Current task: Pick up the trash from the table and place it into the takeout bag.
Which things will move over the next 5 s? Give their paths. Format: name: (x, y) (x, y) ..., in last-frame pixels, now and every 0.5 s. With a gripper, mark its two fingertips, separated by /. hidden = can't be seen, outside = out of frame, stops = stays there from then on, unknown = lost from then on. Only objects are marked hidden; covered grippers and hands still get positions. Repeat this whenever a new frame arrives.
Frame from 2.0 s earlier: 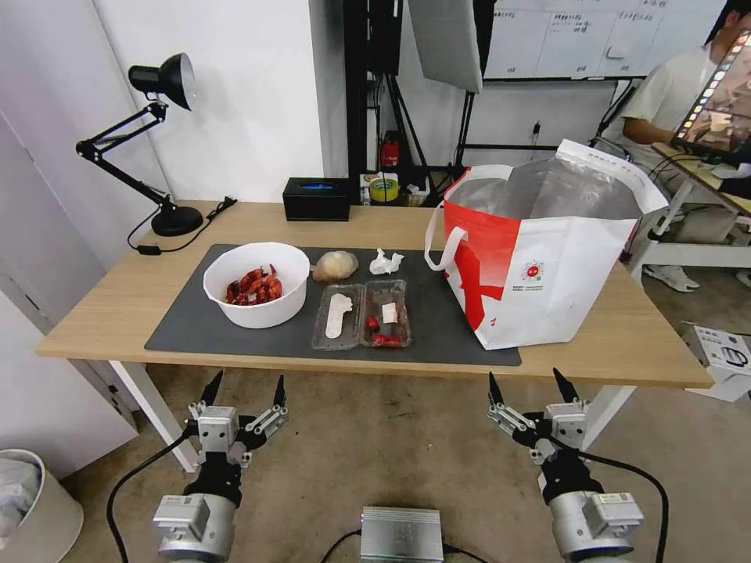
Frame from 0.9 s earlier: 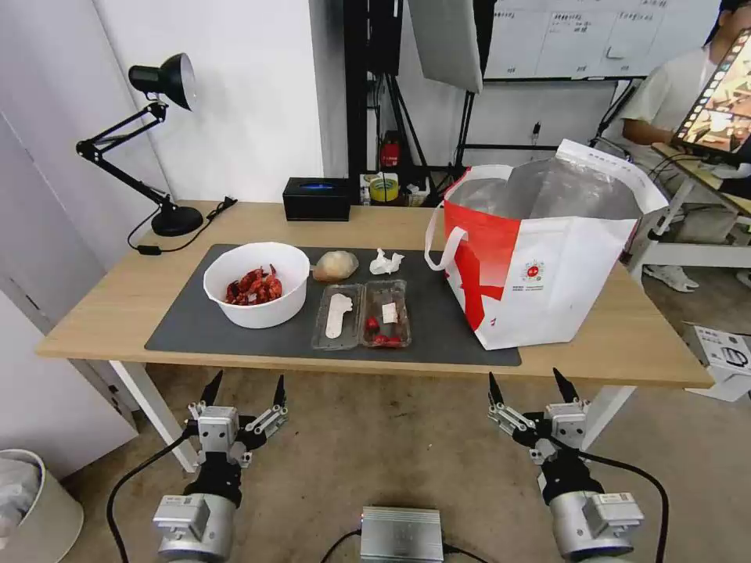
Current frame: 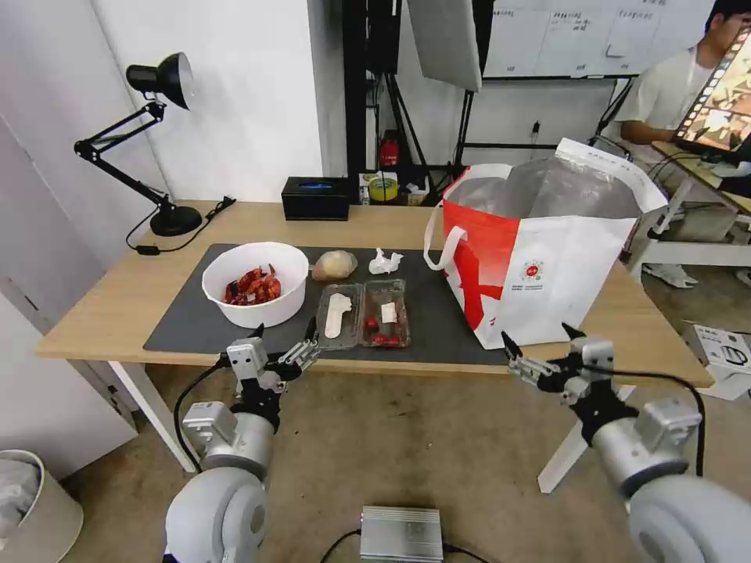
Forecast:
robot's left gripper: (261, 328)/(315, 319) (267, 334)/(319, 325) (273, 347)/(321, 334) (278, 357)/(322, 339) (293, 362)/(330, 336) (302, 367)/(334, 337) (324, 365)/(348, 330) (337, 367)/(359, 331) (344, 367)/(366, 331) (345, 361)/(365, 325) (347, 355)/(366, 319)
robot's right gripper: (564, 327)/(504, 335) (556, 314)/(496, 323) (538, 308)/(481, 318) (516, 306)/(461, 318) (506, 305)/(452, 318) (506, 306)/(451, 321) (508, 305)/(452, 320) (520, 305)/(464, 319) (530, 310)/(473, 322) (532, 312)/(475, 323) (532, 317)/(475, 328)

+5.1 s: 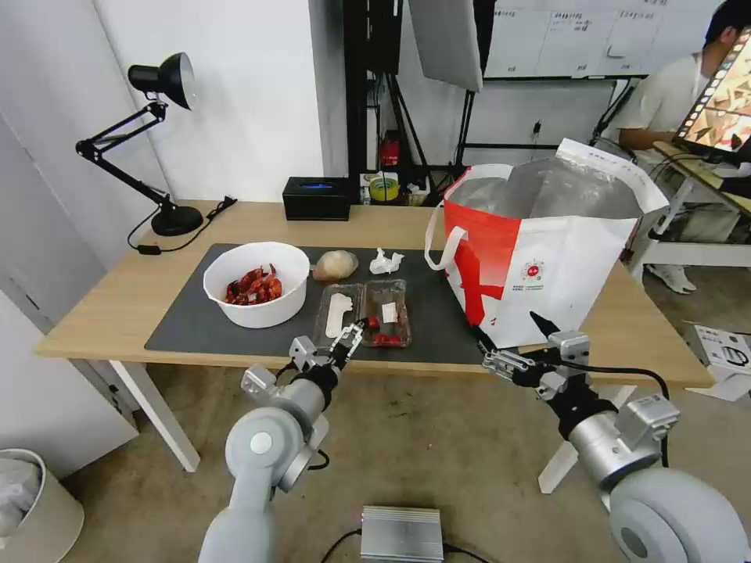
clear plastic clamshell box: (361, 316) (361, 316) (361, 316) (361, 313) (366, 310) (376, 310) (385, 311) stops
robot's left gripper: (348, 355)/(367, 319) (348, 355)/(368, 320) (345, 350)/(363, 314) (338, 340)/(354, 303) (343, 332)/(359, 295) (345, 321)/(360, 284) (376, 329)/(396, 293) (380, 319)/(406, 288) (377, 292)/(410, 290) (386, 295)/(394, 299) (386, 305)/(386, 305)
robot's right gripper: (533, 317)/(476, 328) (532, 318)/(475, 329) (526, 319)/(470, 330) (520, 322)/(465, 333) (521, 319)/(466, 331) (521, 318)/(466, 329) (529, 320)/(473, 330) (536, 318)/(480, 327) (542, 316)/(486, 325) (544, 315)/(488, 323) (537, 310)/(486, 310)

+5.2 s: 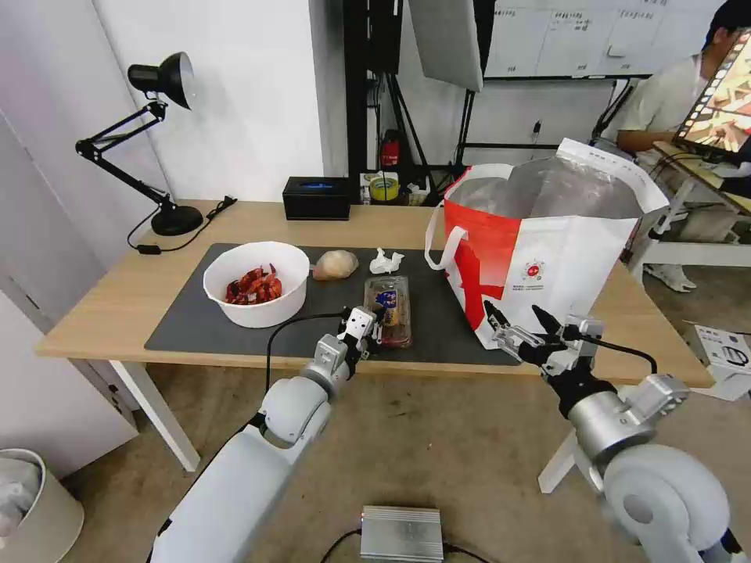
robot's left gripper: (385, 308)/(385, 308) (385, 313)/(385, 313) (391, 315)/(391, 315) (392, 318)/(393, 318) (393, 320)/(393, 320) (395, 321)/(395, 321) (395, 322)/(395, 322) (391, 320)/(391, 320) stops
robot's right gripper: (534, 310)/(487, 305) (498, 316)/(465, 301) (465, 324)/(441, 301) (455, 315)/(435, 289) (443, 302)/(423, 274) (430, 307)/(406, 281) (422, 307)/(397, 281) (412, 307)/(387, 282) (403, 308)/(377, 283) (400, 305)/(373, 280) (396, 308)/(367, 284)

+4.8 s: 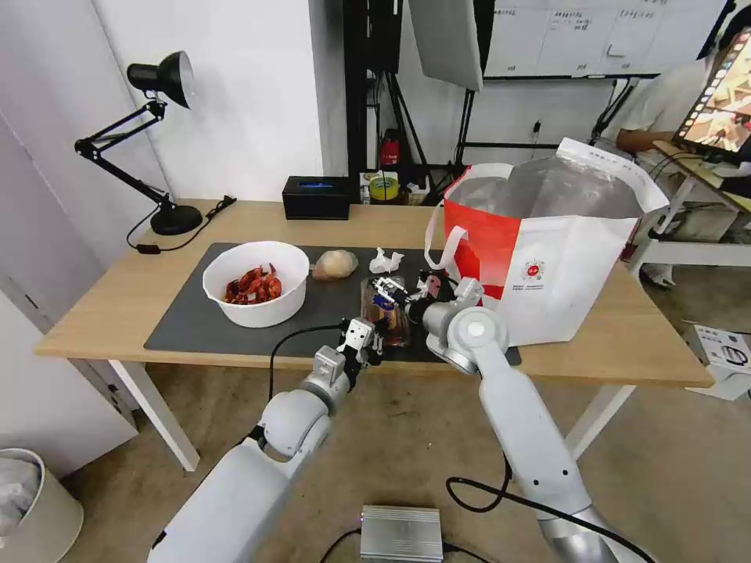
clear plastic clamshell box: (385, 312) (381, 312) (375, 312) (377, 313) (374, 314) (378, 312) (382, 295) (396, 242) (447, 202) (508, 168) (555, 148)
robot's left gripper: (386, 319)/(386, 319) (387, 319)/(387, 319) (388, 319)/(388, 319) (389, 319)/(389, 319) (364, 309)/(364, 309) (308, 320)/(316, 322) (281, 332)/(319, 339) (265, 330)/(317, 339) (267, 331)/(319, 341) (278, 337)/(329, 347) (284, 339)/(335, 348)
robot's right gripper: (398, 307)/(370, 282) (395, 307)/(368, 285) (389, 298)/(376, 288) (388, 297)/(388, 297) (387, 296)/(387, 296) (390, 292)/(390, 292) (392, 273)/(392, 273) (410, 209)/(410, 209) (466, 134)/(466, 134) (552, 102)/(551, 101) (583, 118)/(583, 118)

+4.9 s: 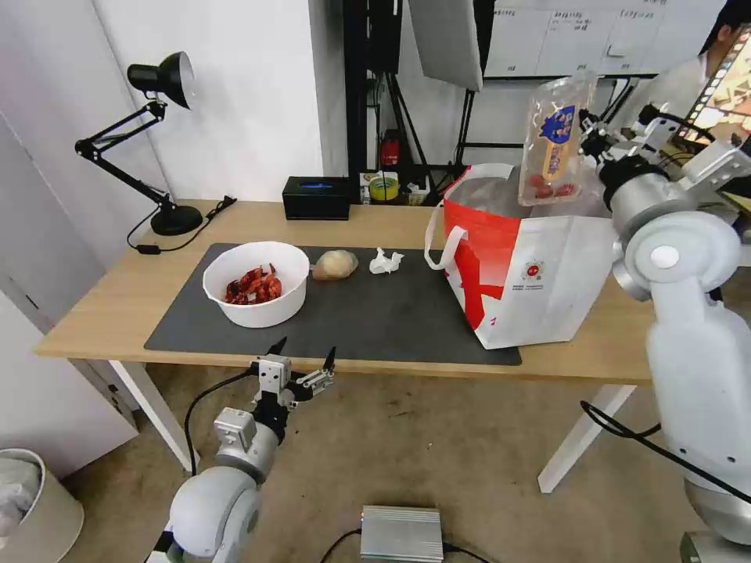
clear plastic clamshell box: (556, 141) (548, 177) (544, 191) (544, 202) hidden hidden hidden hidden hidden hidden hidden
robot's left gripper: (284, 340)/(335, 349) (284, 336)/(335, 346) (289, 336)/(340, 346) (290, 336)/(341, 347) (289, 337)/(340, 348) (282, 328)/(335, 340) (268, 331)/(321, 345) (262, 345)/(313, 361) (261, 357)/(311, 372) stops
robot's right gripper: (584, 111)/(584, 111) (573, 151)/(573, 151) (571, 167)/(571, 167) (569, 181)/(563, 175) (573, 186)/(542, 161) (536, 224)/(489, 223) (508, 304)/(459, 318) (495, 349)/(448, 365) (493, 361)/(445, 373) (487, 364)/(440, 376) (478, 358)/(432, 370)

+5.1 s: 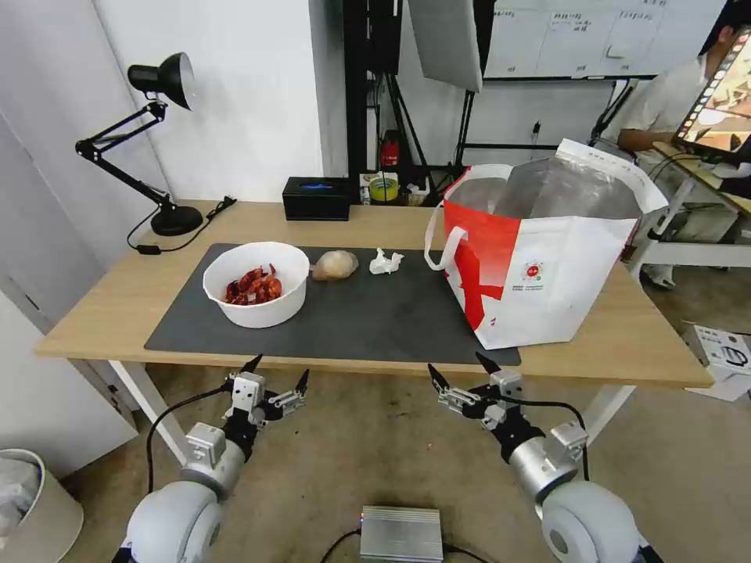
robot's left gripper: (259, 357)/(308, 371) (253, 357)/(303, 371) (249, 362)/(300, 375) (247, 363)/(298, 374) (246, 364)/(297, 376) (251, 364)/(302, 376) (250, 367)/(302, 379) (252, 370)/(304, 382) (255, 371)/(306, 383) stops
robot's right gripper: (475, 356)/(430, 367) (455, 332)/(412, 337) (422, 288)/(381, 292) (411, 262)/(371, 264) (406, 257)/(366, 257) (407, 260)/(367, 259) (410, 256)/(371, 256) (407, 250)/(368, 255) (404, 249)/(366, 258) (410, 249)/(372, 256) (409, 255)/(372, 261)

